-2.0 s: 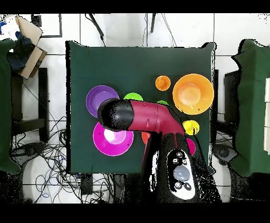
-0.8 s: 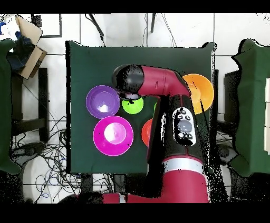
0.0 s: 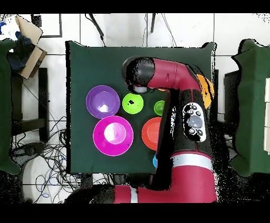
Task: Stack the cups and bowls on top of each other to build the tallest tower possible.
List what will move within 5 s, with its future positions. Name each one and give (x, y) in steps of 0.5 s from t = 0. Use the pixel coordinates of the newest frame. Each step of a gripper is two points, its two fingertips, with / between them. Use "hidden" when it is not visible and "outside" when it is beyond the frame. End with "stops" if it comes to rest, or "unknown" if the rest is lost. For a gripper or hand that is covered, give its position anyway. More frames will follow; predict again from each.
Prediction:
gripper: (137, 81)/(146, 81) (148, 82)/(157, 83) (160, 86)/(169, 87) (164, 93)/(173, 95) (157, 102)/(165, 103) (153, 106)/(161, 107) (154, 104)/(162, 105) (157, 103)/(165, 104) (153, 103)/(161, 104) (148, 108)/(156, 108) (147, 110)/(155, 111)

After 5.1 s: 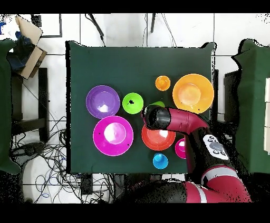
green cup: (157, 108) (158, 107) (161, 106) (164, 104) (164, 102) hidden hidden hidden hidden hidden hidden
gripper: (148, 110)/(155, 111) (149, 112)/(157, 112) (153, 112)/(160, 112) (156, 106)/(164, 107) (160, 100)/(168, 101) (161, 98)/(169, 99) (163, 97)/(171, 98) (161, 102)/(169, 103) (158, 102)/(166, 103) (158, 98)/(166, 99) (158, 99)/(166, 100)

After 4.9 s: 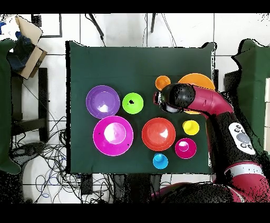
orange cup: (163, 83) (163, 83) (163, 83) (163, 83) (162, 81) (159, 68) stops
gripper: (158, 99)/(166, 100) (159, 98)/(167, 98) (160, 95)/(168, 95) (157, 95)/(165, 95) (156, 96)/(160, 96) (162, 93)/(162, 93) (160, 97)/(160, 97) (162, 97)/(162, 97) (169, 87)/(169, 87) (177, 83)/(177, 83) (187, 84)/(187, 84)

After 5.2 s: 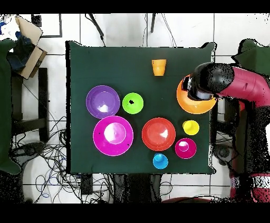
gripper: (193, 87)/(193, 87) (199, 89)/(199, 89) (192, 88)/(192, 88) (182, 87)/(187, 88) (181, 87)/(189, 88) (181, 87)/(189, 88) (178, 83)/(187, 84) (170, 80)/(179, 80) (170, 81)/(179, 81) (174, 84)/(183, 84) (173, 98)/(182, 98)

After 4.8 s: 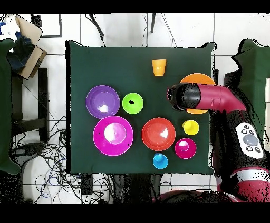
green cup: hidden (190, 92) (190, 92) (190, 92) (188, 92) (187, 92) (192, 92) (191, 91) (181, 91) (168, 85) (164, 80)
orange cup: (159, 67) (159, 67) (159, 67) (159, 67) (159, 67) (159, 67) (159, 67) (159, 67) (159, 67) (158, 67) (152, 66)
large orange bowl: (197, 93) (197, 93) (197, 93) (197, 93) (195, 93) (194, 92) (198, 95) (196, 94) (186, 94) (172, 89) (168, 85)
gripper: (174, 92)/(183, 92) (172, 105)/(180, 104) (172, 103)/(181, 103) (173, 103)/(181, 103) (174, 106)/(182, 105) (175, 105)/(183, 105) (180, 101)/(180, 101) (179, 99)/(179, 99) (168, 96)/(168, 96) (153, 89)/(153, 89) (150, 82)/(150, 82)

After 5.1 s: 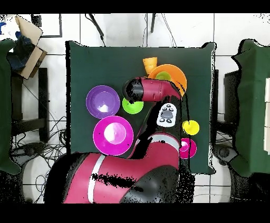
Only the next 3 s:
gripper: (150, 81)/(150, 81) (151, 79)/(151, 79) (147, 79)/(155, 80) (146, 81)/(154, 83) (145, 76)/(153, 78) (143, 66)/(151, 68) (140, 60)/(148, 63)

